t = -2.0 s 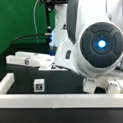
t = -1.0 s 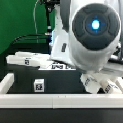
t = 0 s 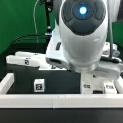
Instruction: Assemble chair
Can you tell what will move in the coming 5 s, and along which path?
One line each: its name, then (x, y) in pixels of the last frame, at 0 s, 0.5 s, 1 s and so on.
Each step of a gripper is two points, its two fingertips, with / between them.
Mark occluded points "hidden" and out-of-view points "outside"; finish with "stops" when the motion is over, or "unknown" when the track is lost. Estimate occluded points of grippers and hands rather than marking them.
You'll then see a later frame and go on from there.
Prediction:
gripper: (72, 71)/(92, 76) (69, 57)/(91, 61) (57, 42)/(77, 43) (58, 43)/(79, 44) (43, 44)/(61, 46) (41, 49)/(53, 53) (44, 52)/(50, 58) (41, 54)/(39, 61) (41, 56)/(40, 63) (38, 58)/(35, 66) (37, 60)/(34, 67)

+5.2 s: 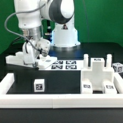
white chair backrest: (31, 60) (30, 62) (41, 65) (41, 66) (42, 68) (44, 70) (46, 71) stops
gripper: (37, 60)/(35, 66) (40, 62)/(39, 65) (52, 63)/(53, 66) (55, 63)/(58, 65) (54, 63)/(59, 65) (54, 62)/(60, 62) (52, 63)/(59, 63) (50, 62)/(65, 62) (51, 63)/(68, 61) (46, 65)/(64, 64) (46, 70)/(63, 70)

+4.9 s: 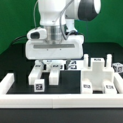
white chair backrest: (46, 71) (45, 71) (44, 71) (46, 63) (55, 43) (65, 38) (85, 34) (90, 36) (98, 43) (99, 48) (99, 49)
gripper: (46, 69)/(63, 69) (44, 72)/(61, 72) (48, 72)/(57, 72) (49, 63)/(57, 63) (64, 42)/(72, 42) (71, 39)/(79, 39) (92, 33)/(102, 33) (96, 36)/(105, 36) (102, 42)/(112, 42) (104, 48)/(113, 48) (104, 49)/(114, 49)

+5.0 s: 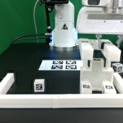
white chair seat with legs: (97, 77) (96, 77) (96, 77) (96, 77) (96, 77) (91, 76) (85, 76) (83, 77) (80, 77) stops
white chair backrest: (99, 49) (96, 49) (96, 48) (96, 48) (98, 51) (93, 55) (85, 57) (83, 59) (80, 63) (79, 64) (79, 64)
gripper: (104, 49)/(114, 49) (102, 48)/(111, 49) (101, 48)/(110, 49) (102, 48)/(111, 48) (103, 50)/(113, 51) (100, 54)/(109, 54) (94, 56)/(104, 56) (91, 60)/(100, 60) (87, 60)/(105, 61) (85, 59)/(107, 61) (84, 43)/(107, 44)

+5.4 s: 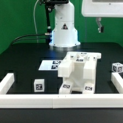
white cube nut: (118, 68) (118, 68) (118, 68) (118, 68) (118, 68) (118, 68) (118, 68) (118, 68) (118, 68) (118, 68) (119, 65)
gripper: (103, 33)/outside (104, 34)/outside (113, 42)/outside (112, 48)/outside (112, 49)/outside (113, 50)/outside (111, 53)/outside (111, 59)/outside (111, 66)/outside (111, 67)/outside (115, 66)/(121, 68)

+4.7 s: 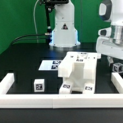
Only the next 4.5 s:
white cube nut: (118, 68) (119, 62) (121, 55) (121, 48) (119, 41) (110, 34) (103, 35) (95, 38) (94, 44) (92, 48)
gripper: (113, 68)/(122, 70) (115, 64)/(122, 65) (117, 56)/outside (118, 46)/outside (118, 44)/outside (107, 34)/(116, 34) (104, 36)/(113, 36) (94, 37)/(103, 37) (87, 47)/(97, 47) (88, 49)/(97, 49)

